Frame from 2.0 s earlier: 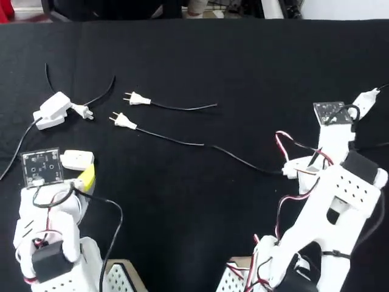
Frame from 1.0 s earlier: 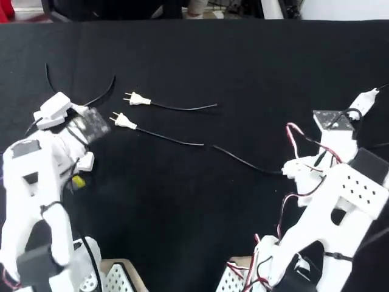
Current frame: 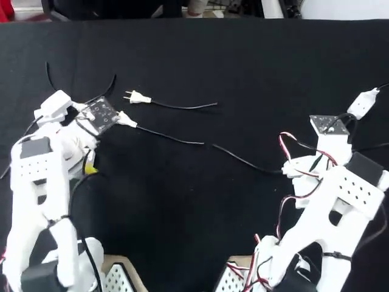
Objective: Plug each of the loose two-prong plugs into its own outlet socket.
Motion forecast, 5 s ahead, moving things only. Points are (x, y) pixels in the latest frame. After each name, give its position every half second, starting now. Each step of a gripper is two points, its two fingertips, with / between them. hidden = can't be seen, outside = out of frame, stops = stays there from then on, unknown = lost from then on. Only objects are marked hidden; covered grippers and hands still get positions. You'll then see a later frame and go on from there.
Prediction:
white outlet socket with black cord: (78, 158) (78, 157) (91, 164) (121, 181) (137, 177) (150, 173) (149, 173) (147, 174) (141, 181) stops
left gripper: (93, 172)/(77, 149) (94, 169)/(80, 148) (109, 173)/(95, 154) (137, 178)/(124, 165) (142, 174)/(128, 160) (146, 180)/(131, 163) (148, 190)/(134, 172) (150, 182)/(140, 167) (145, 188)/(136, 173) (141, 184)/(131, 169) (143, 184)/(132, 169)
right gripper: (309, 179)/(325, 179) (309, 181)/(324, 181) (308, 181)/(324, 181) (303, 180)/(319, 179) (277, 174)/(293, 171) (257, 168)/(272, 163) (257, 168)/(272, 164) (258, 170)/(274, 166) stops

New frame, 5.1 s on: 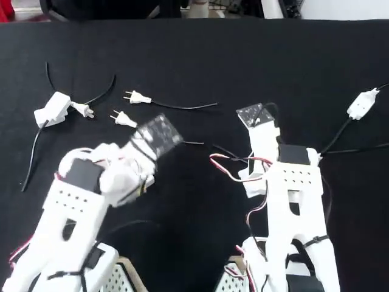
white outlet socket with black cord: (138, 182) hidden (132, 172) stops
white two-prong plug with black cord: (125, 120) (125, 120) (125, 120) (126, 119) (128, 119) (132, 120) (167, 158) (187, 176) hidden hidden hidden
left gripper: (144, 192)/(133, 178) (150, 194)/(139, 176) (135, 172)/(126, 159) (122, 184)/(112, 173) (108, 196)/(98, 187) (98, 205)/(86, 198) (99, 207)/(87, 200) (100, 210)/(88, 203) stops
right gripper: (258, 172)/(274, 167) (258, 171)/(274, 167) (258, 170)/(274, 165) (227, 159)/(239, 152) (195, 148)/(204, 138) (172, 139)/(176, 130) (220, 170)/(222, 164) (236, 172)/(243, 161) (197, 188)/(207, 174) (186, 191)/(195, 174) (186, 189)/(195, 172)

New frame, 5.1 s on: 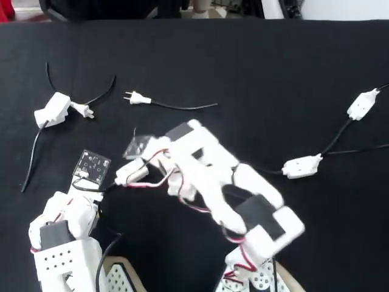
right gripper: (187, 189)/(195, 172) (189, 189)/(198, 174) (193, 185)/(199, 176) (196, 182)/(200, 174) (198, 179)/(200, 171) (202, 183)/(205, 174) (207, 188)/(211, 178) (222, 190)/(235, 180) (226, 183)/(241, 177) (229, 177)/(242, 174) (226, 168)/(234, 165)

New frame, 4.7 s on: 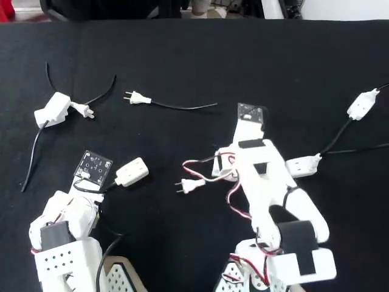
white two-prong plug with black cord: (191, 185) (191, 183) (191, 183) (191, 183) (191, 195) (196, 193) (203, 187) (209, 181) (208, 182) (206, 181) (202, 182)
right gripper: (230, 175)/(239, 172) (223, 163)/(230, 160) (202, 170)/(217, 165) (192, 174)/(210, 173) (189, 177)/(203, 175) (191, 177)/(204, 174) (195, 177)/(208, 173) (198, 178)/(212, 172) (198, 182)/(213, 174) (198, 181)/(210, 173) (194, 181)/(206, 175)

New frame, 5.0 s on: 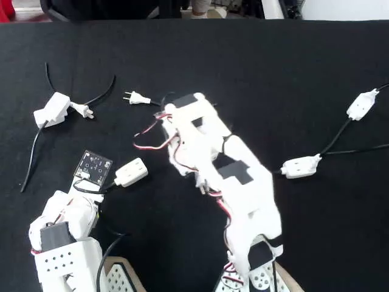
white two-prong plug with black cord: (202, 182) (199, 182) (199, 182) (193, 183) (193, 184) (201, 188) (197, 189) (191, 188) (191, 186) (190, 184) (188, 177)
right gripper: (194, 181)/(206, 175) (190, 181)/(203, 175) (190, 181)/(203, 175) (185, 181)/(198, 175) (185, 182)/(198, 176) (192, 184)/(204, 178) (190, 185)/(201, 179) (185, 185)/(195, 180) (185, 184)/(194, 179) (185, 182)/(193, 178) (181, 171)/(189, 167)

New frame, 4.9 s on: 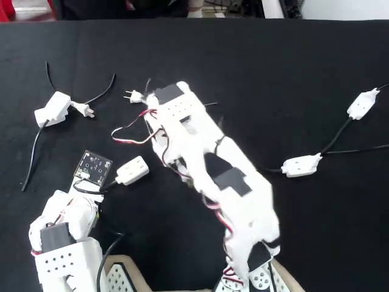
white two-prong plug with black cord: (188, 177) hidden (169, 129) (172, 123) (174, 124) (169, 133) (163, 143) (159, 151) (157, 155) (154, 160) (153, 170)
left gripper: (99, 213)/(88, 204) (101, 201)/(85, 195) (116, 179)/(94, 174) (136, 167)/(108, 161) (158, 166)/(125, 158) (156, 168)/(124, 159) (153, 169)/(124, 159) (150, 170)/(123, 160) (144, 169)/(119, 161) (137, 168)/(115, 162) (136, 165)/(113, 160)
right gripper: (183, 176)/(191, 172) (172, 152)/(181, 149) (163, 125)/(174, 124) (165, 117)/(178, 118) (167, 116)/(180, 117) (161, 126)/(174, 126) (155, 136)/(169, 135) (150, 144)/(163, 143) (147, 148)/(160, 146) (143, 152)/(156, 149) (142, 154)/(148, 151)

